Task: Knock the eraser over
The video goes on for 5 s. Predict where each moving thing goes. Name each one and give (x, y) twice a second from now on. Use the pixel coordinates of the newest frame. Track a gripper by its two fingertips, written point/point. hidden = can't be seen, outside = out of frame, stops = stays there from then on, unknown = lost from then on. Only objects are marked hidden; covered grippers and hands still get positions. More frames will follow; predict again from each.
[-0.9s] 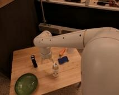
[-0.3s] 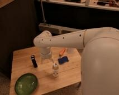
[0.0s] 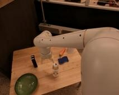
black and white eraser: (34, 61) (34, 61) (34, 61) (34, 61) (34, 61) (34, 61) (34, 61) (34, 61) (34, 61) (33, 63) (34, 65)
robot's right gripper: (42, 63)/(53, 62) (42, 63)/(53, 62) (42, 63)/(53, 62) (42, 63)/(53, 62) (41, 56)/(53, 56) (43, 53)/(49, 53) (41, 54)/(42, 54) (36, 56)/(37, 56) (37, 56)/(37, 56) (29, 59)/(30, 59) (25, 61)/(26, 61)

